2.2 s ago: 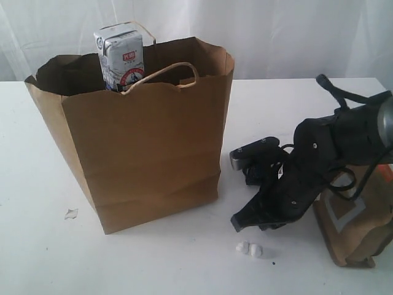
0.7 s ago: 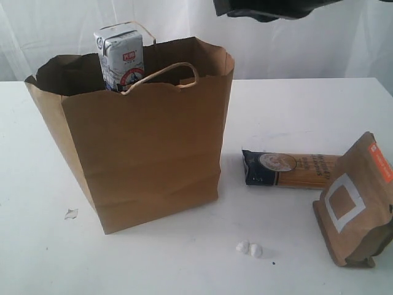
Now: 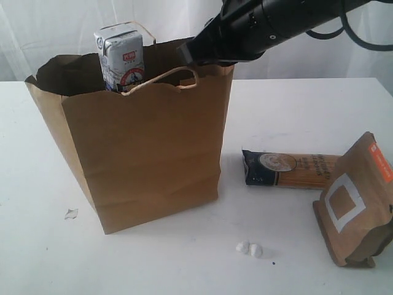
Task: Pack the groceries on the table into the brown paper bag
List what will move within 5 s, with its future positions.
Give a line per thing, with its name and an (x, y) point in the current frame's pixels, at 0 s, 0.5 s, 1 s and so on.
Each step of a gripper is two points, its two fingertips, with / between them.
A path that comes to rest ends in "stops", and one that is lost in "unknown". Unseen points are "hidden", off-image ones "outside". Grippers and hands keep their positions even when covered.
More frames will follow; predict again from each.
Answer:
robot's right gripper: (201, 58)/(204, 57) (192, 63)/(213, 55) (196, 34)/(224, 23) outside (319, 76)/(353, 55) (312, 206)/(338, 184) (271, 161)/(299, 147) outside/(266, 285) outside outside (148, 262)/(153, 198)

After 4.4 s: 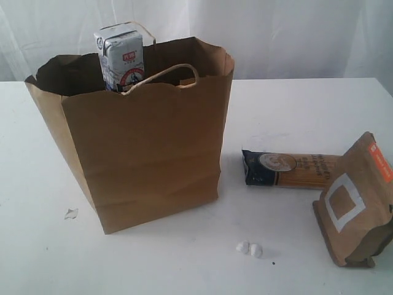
robot's right gripper: outside (141, 204)/(152, 149) outside/(165, 246) (224, 111)/(251, 95) (358, 48)/outside (291, 230)/(310, 204) (247, 220)/(268, 202) (233, 252)/(245, 225) (236, 263)/(246, 236) (233, 259)/(243, 233) (237, 257)/(247, 231)

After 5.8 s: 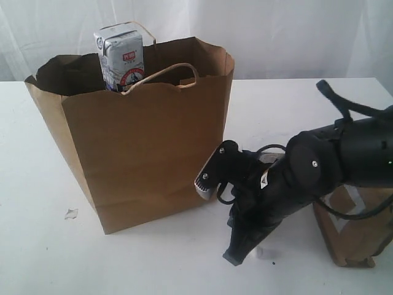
robot's right gripper: (236, 226)/(238, 222) (238, 177)/(241, 173) (223, 35)/(228, 33) (212, 20)/(217, 19) (199, 33)/(211, 29) (202, 36)/(220, 30) outside (341, 71)/(363, 59) (330, 201)/(348, 189) (292, 238)/(317, 218) (257, 263)/(280, 243)

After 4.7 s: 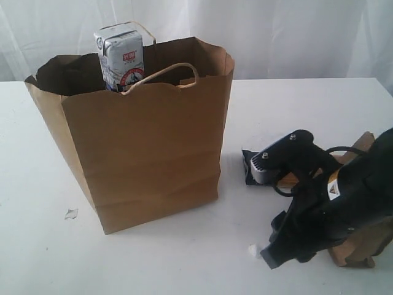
small white lump: (255, 251) hidden hidden hidden (235, 160) (222, 99) (204, 24) (197, 44) (199, 50) hidden hidden
robot's right gripper: (277, 246)/(302, 226) (254, 267)/(276, 247) (246, 263)/(268, 244) (253, 260)/(259, 254) (245, 207)/(248, 205) (222, 76)/(225, 75) (208, 37)/(211, 36) (204, 55)/(207, 54) (204, 58)/(208, 56) (200, 45)/(216, 37) (349, 19)/(372, 8)

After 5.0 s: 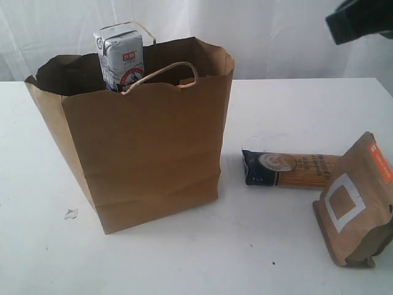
brown pouch with white square and orange label: (357, 203) (357, 203) (357, 203) (357, 203) (356, 202) (349, 184) (330, 116) (298, 27) (251, 13) (205, 0) (201, 24)
robot's right gripper: (349, 19)/(372, 8) (392, 141)/outside outside (380, 169)/outside (348, 187)/(382, 177) (346, 181)/(353, 179) (341, 96)/(349, 93) outside outside outside outside

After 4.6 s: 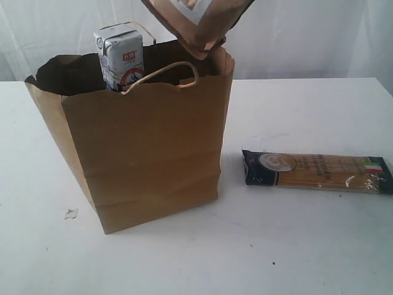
brown pouch with white square and orange label: (201, 0) (200, 30) (199, 56) (196, 66) (194, 76) (192, 82) stops
white milk carton: (121, 65) (121, 65) (122, 67) (126, 77) (129, 87) (130, 92) stops
robot's right gripper: outside outside (196, 30)/(200, 27) (192, 67)/(195, 64) (190, 70)/(193, 67) (188, 71)/(191, 68) (179, 83)/(200, 67) (179, 76)/(200, 60) (187, 67)/(208, 50) (192, 35)/(217, 17) outside

